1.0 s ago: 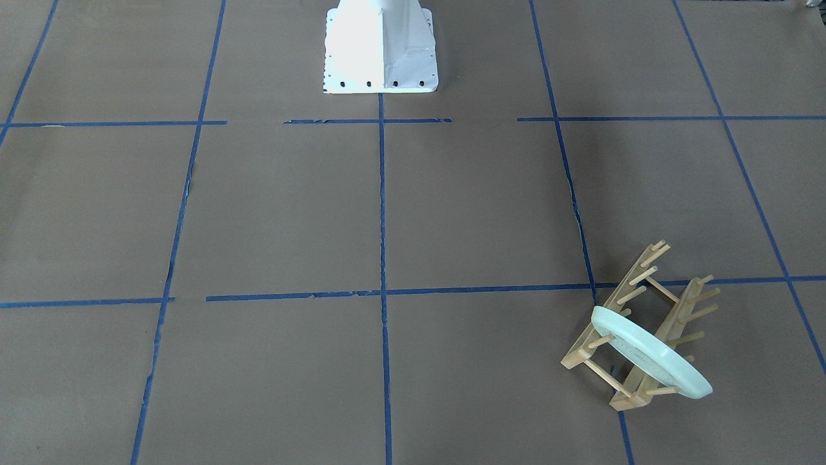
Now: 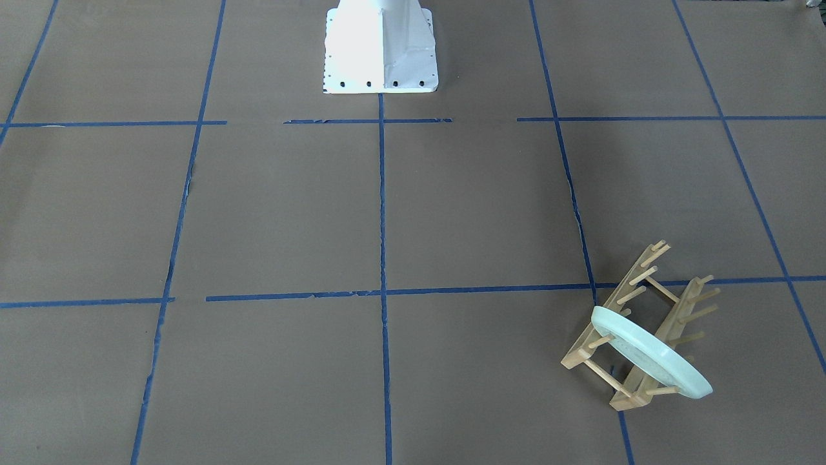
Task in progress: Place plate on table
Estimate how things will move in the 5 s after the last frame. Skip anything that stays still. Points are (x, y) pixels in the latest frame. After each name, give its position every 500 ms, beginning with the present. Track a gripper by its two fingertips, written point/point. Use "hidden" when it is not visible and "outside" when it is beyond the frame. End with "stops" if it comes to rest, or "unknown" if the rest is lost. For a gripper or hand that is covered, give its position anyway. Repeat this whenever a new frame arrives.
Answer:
pale blue plate: (650, 351) (650, 351) (650, 351) (650, 351) (650, 351) (650, 351) (650, 351) (653, 357) (648, 357) (617, 320) (551, 269)
robot's left gripper: outside outside outside (786, 286)/(779, 297) (723, 316)/(739, 336) (688, 335)/(705, 357) (679, 355)/(693, 378) (681, 373)/(693, 394) (676, 375)/(677, 376) (651, 334)/(651, 335) (551, 291)/(551, 292)

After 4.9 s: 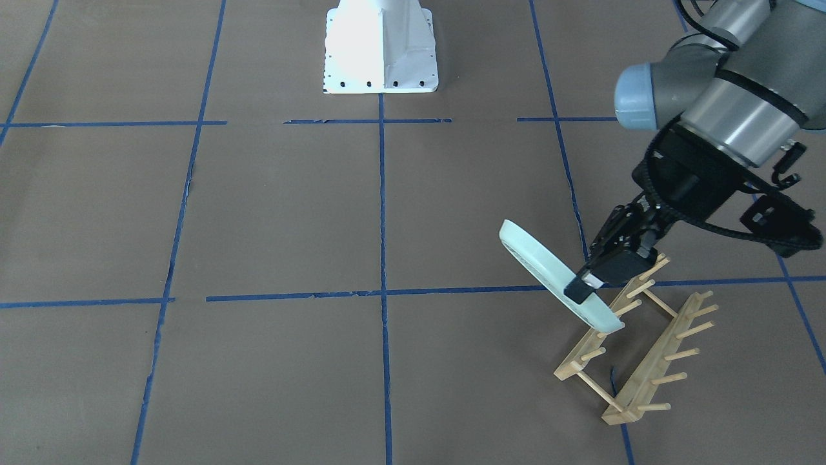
pale blue plate: (561, 275) (483, 234) (481, 216) (487, 200) stops
robot's left gripper: (575, 295)/(574, 296) (456, 257)/(455, 258) (446, 222)/(445, 222) (457, 217)/(456, 218) (470, 199)/(448, 213) (528, 209)/(478, 221) (713, 240)/(654, 234) outside/(823, 205) outside outside outside

